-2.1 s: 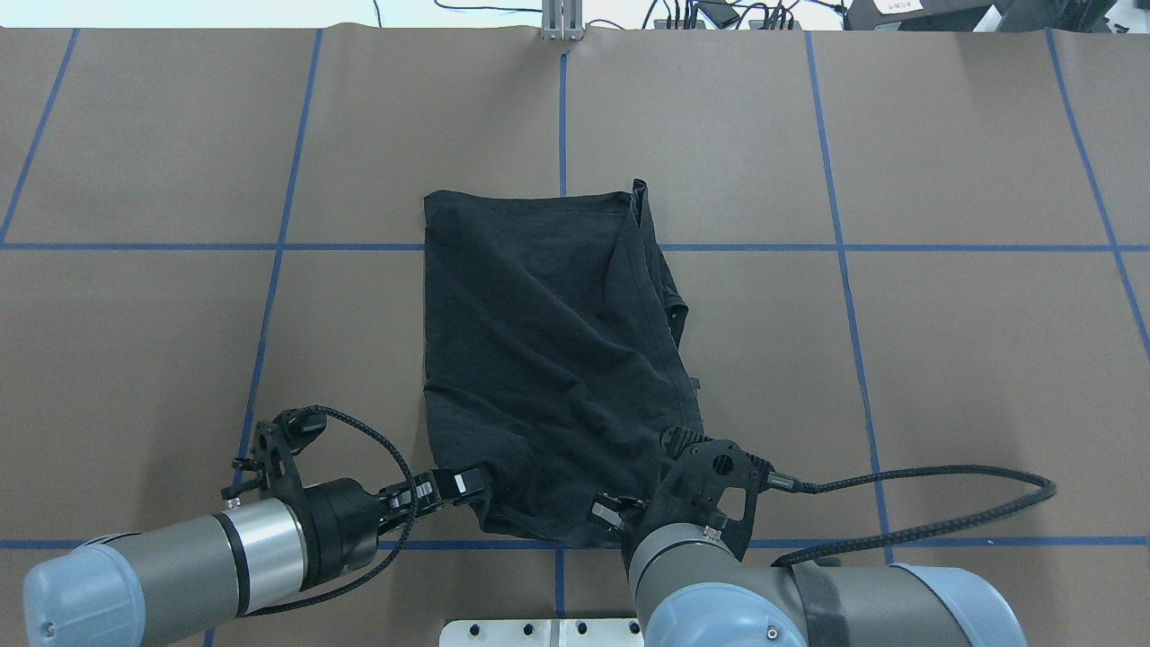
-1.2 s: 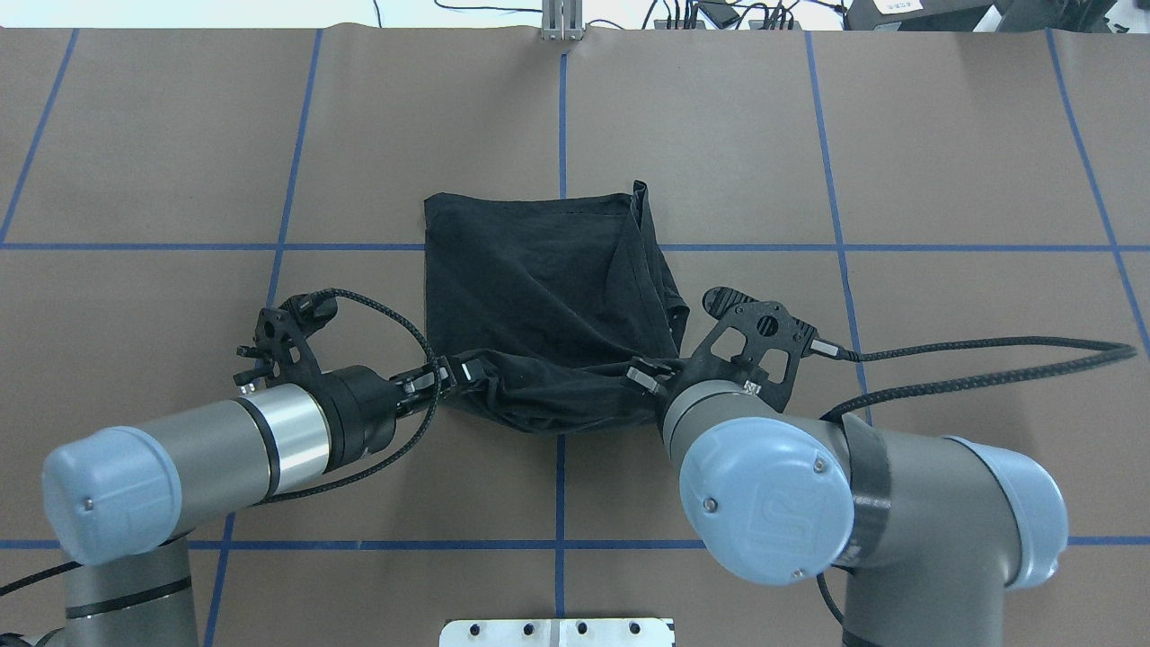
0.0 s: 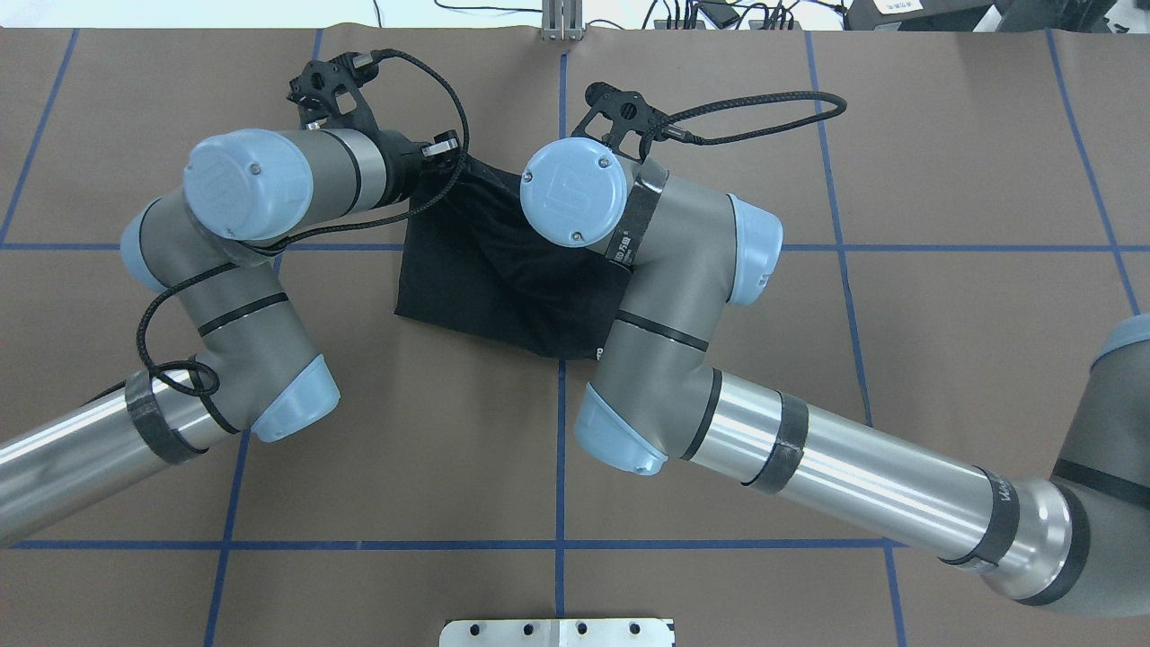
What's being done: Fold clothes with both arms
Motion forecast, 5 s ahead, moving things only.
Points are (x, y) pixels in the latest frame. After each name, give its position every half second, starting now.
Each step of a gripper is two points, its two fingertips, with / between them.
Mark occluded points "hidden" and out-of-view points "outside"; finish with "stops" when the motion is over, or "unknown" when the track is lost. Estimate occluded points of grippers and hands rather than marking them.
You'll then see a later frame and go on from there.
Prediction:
black T-shirt: (526, 261) (521, 241) (523, 233) (526, 227) stops
robot's left gripper: (448, 156)/(451, 155) (444, 128)/(448, 128) (450, 121)/(463, 118) (398, 108)/(457, 107) (340, 137)/(397, 146) (335, 140)/(392, 148) (335, 140)/(391, 147) (336, 141)/(392, 148) (337, 140)/(393, 147) (329, 144)/(385, 151) (319, 147)/(377, 155)
robot's right gripper: (596, 196)/(599, 198) (601, 187)/(603, 189) (596, 177)/(600, 178) (560, 146)/(607, 162) (510, 221)/(575, 235) (523, 235)/(575, 235) (550, 212)/(577, 212) (536, 216)/(542, 217) (582, 176)/(582, 176) (645, 110)/(645, 110) (620, 99)/(622, 100)

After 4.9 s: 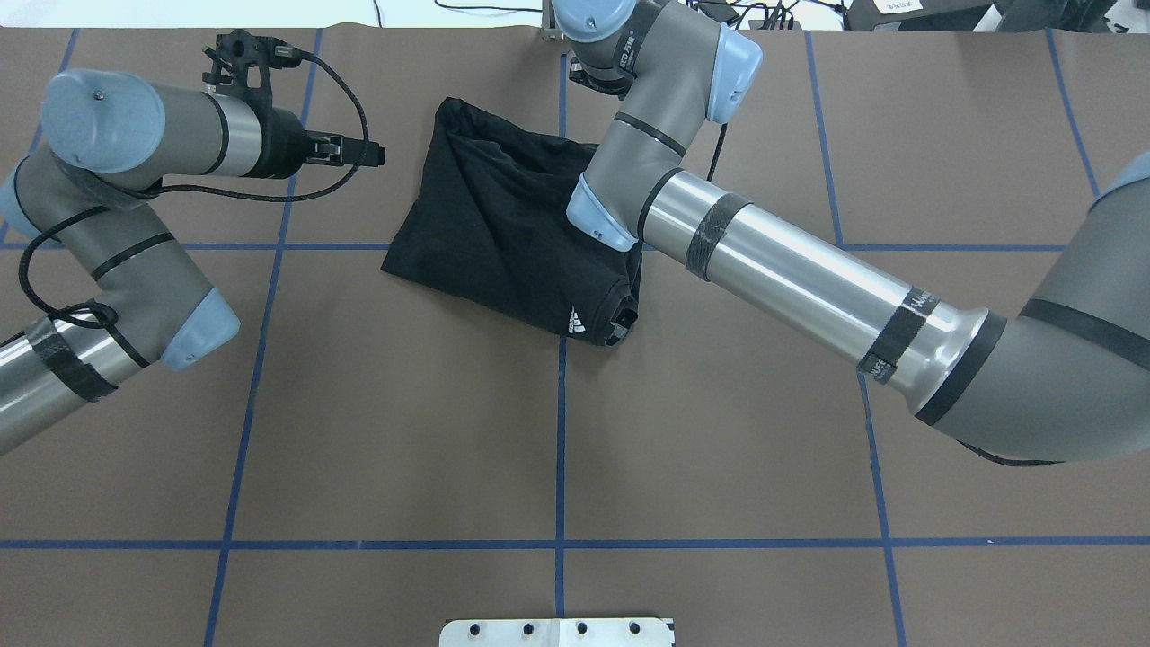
robot's left gripper: (323, 147)/(380, 155) (223, 131)/(295, 150) (2, 135)/(88, 155) outside outside outside outside outside outside outside outside
robot's right gripper: (624, 97)/(626, 97) (653, 127)/(691, 130) (825, 171)/(899, 163) (1036, 217)/(1110, 205) outside outside outside outside outside outside outside

